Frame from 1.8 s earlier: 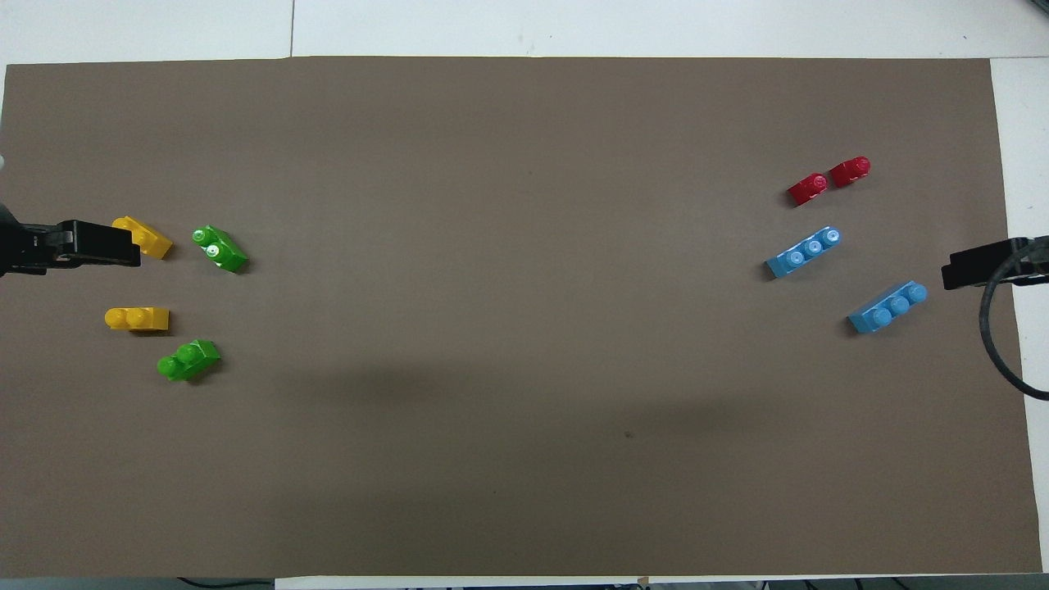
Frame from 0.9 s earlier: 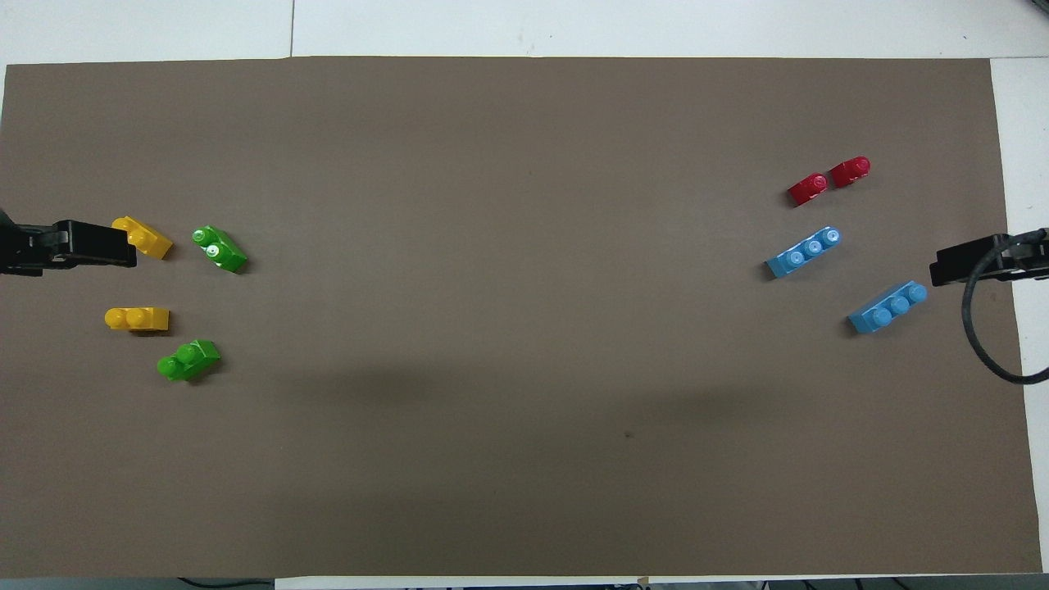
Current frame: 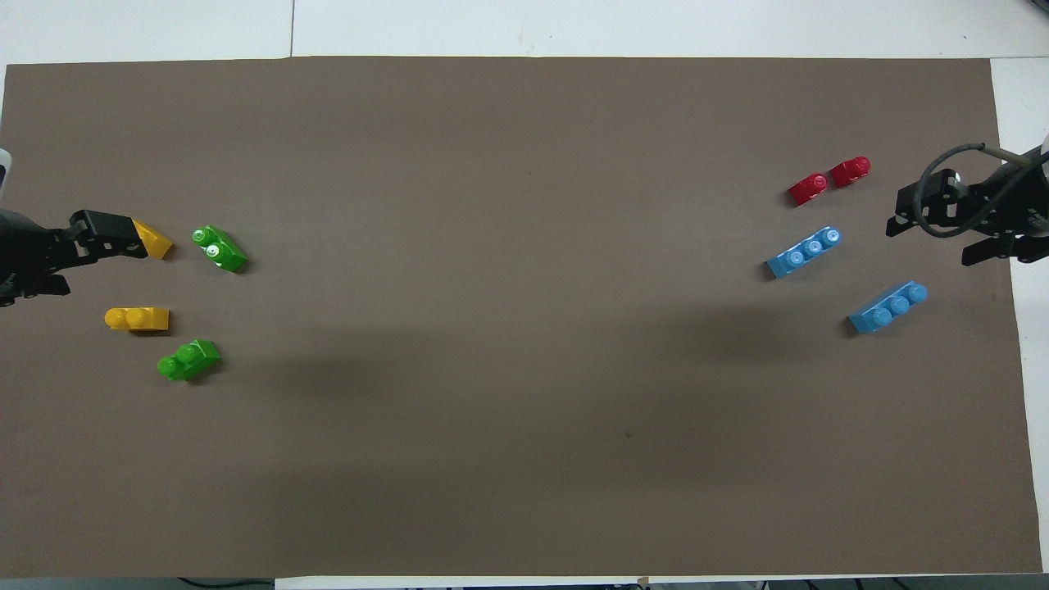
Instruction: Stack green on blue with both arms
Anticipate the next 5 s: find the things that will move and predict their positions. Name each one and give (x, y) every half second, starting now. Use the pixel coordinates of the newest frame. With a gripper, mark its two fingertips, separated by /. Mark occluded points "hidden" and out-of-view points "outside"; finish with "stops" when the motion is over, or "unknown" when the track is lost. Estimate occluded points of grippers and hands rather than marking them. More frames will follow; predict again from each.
green brick: (220, 249) (220, 249) (220, 249) (220, 249) (220, 249) (220, 249) (220, 251) (217, 244) (195, 230) (216, 230) (257, 236)
blue brick: (803, 252) (803, 252) (803, 252) (803, 252) (803, 252) (803, 252) (803, 252) (803, 252) (803, 252) (790, 247) (770, 239)
robot's left gripper: (167, 246)/(105, 283) (200, 226)/(154, 270) (216, 220)/(181, 269) (222, 215)/(187, 261) (229, 223)/(194, 268) (226, 225)/(198, 262) (220, 234)/(207, 251) (218, 221)/(205, 238) (192, 205)/(177, 225) (195, 214)/(183, 240) (259, 220)/(255, 249)
robot's right gripper: (928, 257)/(870, 213) (878, 256)/(839, 202) (852, 257)/(819, 203) (839, 260)/(808, 208) (844, 255)/(815, 203) (836, 254)/(810, 203) (839, 254)/(813, 203) (833, 262)/(805, 211) (827, 265)/(802, 219) (813, 254)/(803, 235) (765, 241)/(756, 222)

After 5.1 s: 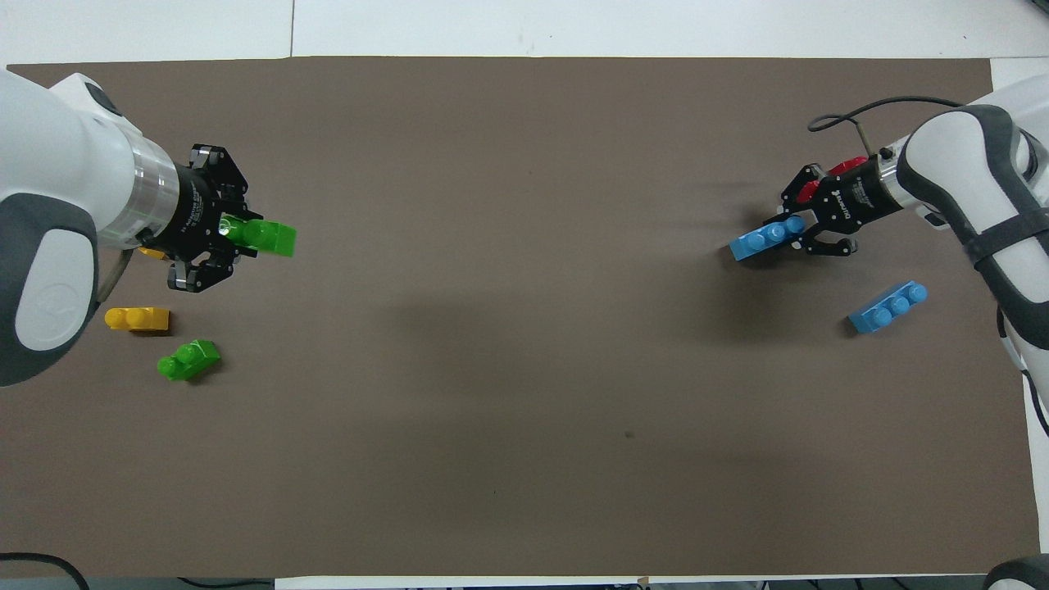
green brick: (261, 236) (341, 256) (389, 284) (425, 281) (474, 265) (490, 251) (509, 243) (513, 241) (513, 239) (516, 241) hidden
blue brick: (767, 238) (627, 220) (560, 220) (536, 236) (524, 246) stops
robot's left gripper: (266, 222)/(263, 251) (328, 243)/(330, 272) (382, 273)/(382, 301) (427, 268)/(428, 294) (467, 252)/(471, 275) (481, 236)/(486, 258) (498, 231)/(503, 252) stops
robot's right gripper: (744, 238)/(735, 218) (637, 232)/(632, 211) (559, 233)/(558, 212) (532, 253)/(532, 232) stops

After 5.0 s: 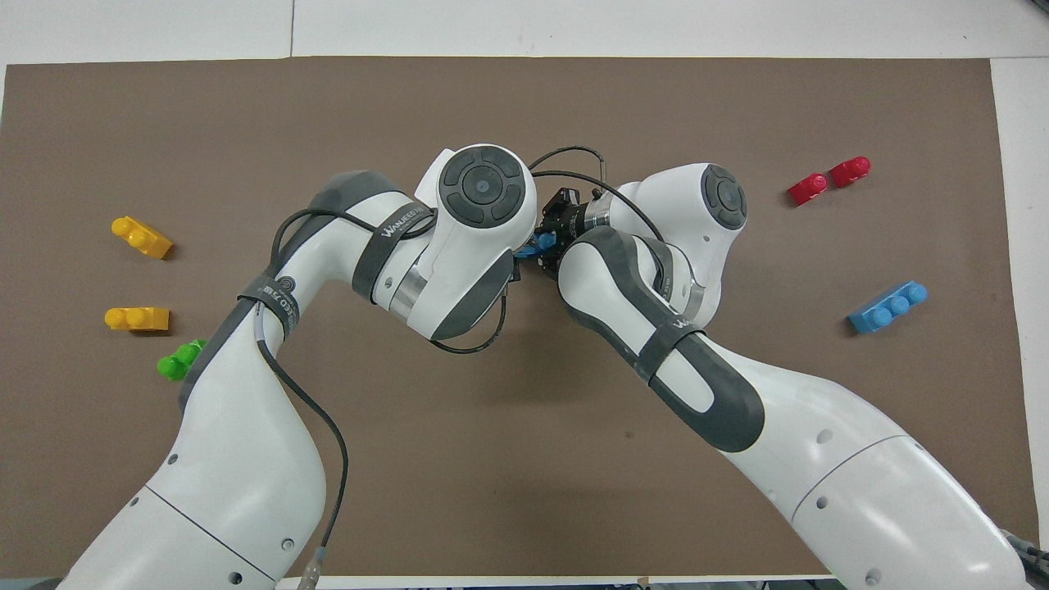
robot's left gripper: (501, 225)/(505, 246) (503, 230)/(506, 252) (503, 230)/(506, 251) (503, 230)/(507, 251) (502, 217)/(509, 264) (502, 211)/(511, 269) (491, 196)/(502, 253) (493, 197)/(502, 254) (490, 210)/(495, 269) (476, 227)/(476, 292) (433, 232)/(418, 305)
robot's right gripper: (535, 254)/(535, 234) (535, 255)/(535, 234) (535, 254)/(535, 234) (536, 254)/(535, 234) (536, 254)/(536, 234) (537, 274)/(537, 235) (540, 282)/(540, 227) (542, 279)/(543, 224) (542, 280)/(542, 225) (543, 280)/(543, 226) (573, 275)/(572, 220)

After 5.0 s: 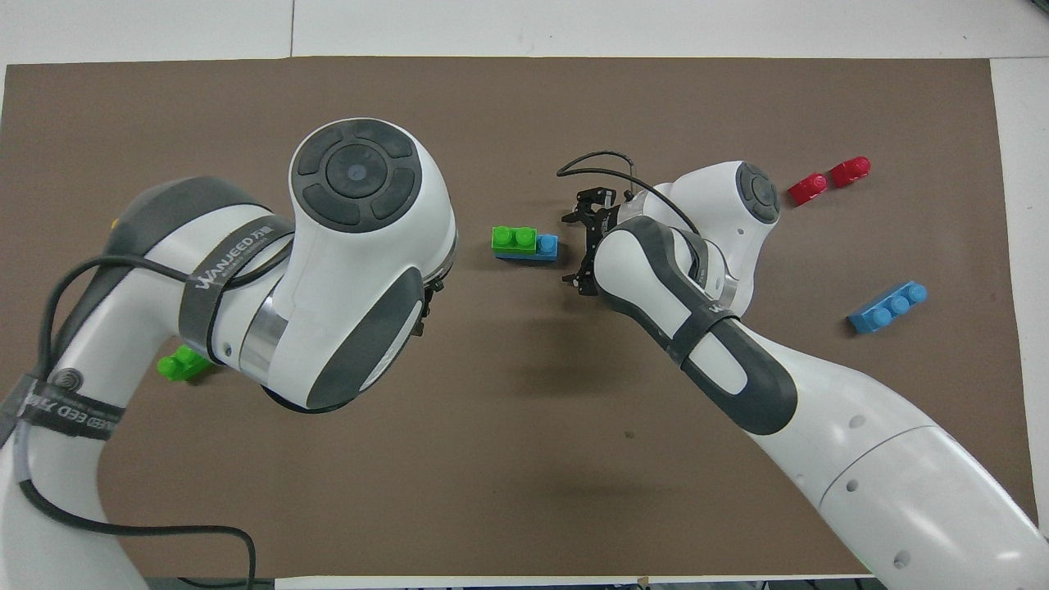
robot's left gripper: (436, 232)/(422, 304) (369, 228)/(334, 303) (324, 224)/(276, 297) (245, 211)/(179, 269) (163, 210)/(85, 255) (151, 214)/(68, 250) (131, 228)/(43, 249) (127, 232)/(37, 248) (115, 267)/(20, 273) stops
robot's right gripper: (568, 275)/(568, 221) (676, 255)/(662, 198) (778, 246)/(740, 188) (934, 248)/(860, 217) (1007, 275)/(915, 261) (1007, 284)/(915, 271) (1004, 270)/(913, 257) (1013, 256)/(920, 243) (1003, 261)/(911, 249) (1003, 258)/(911, 251) (1009, 241)/(918, 233)

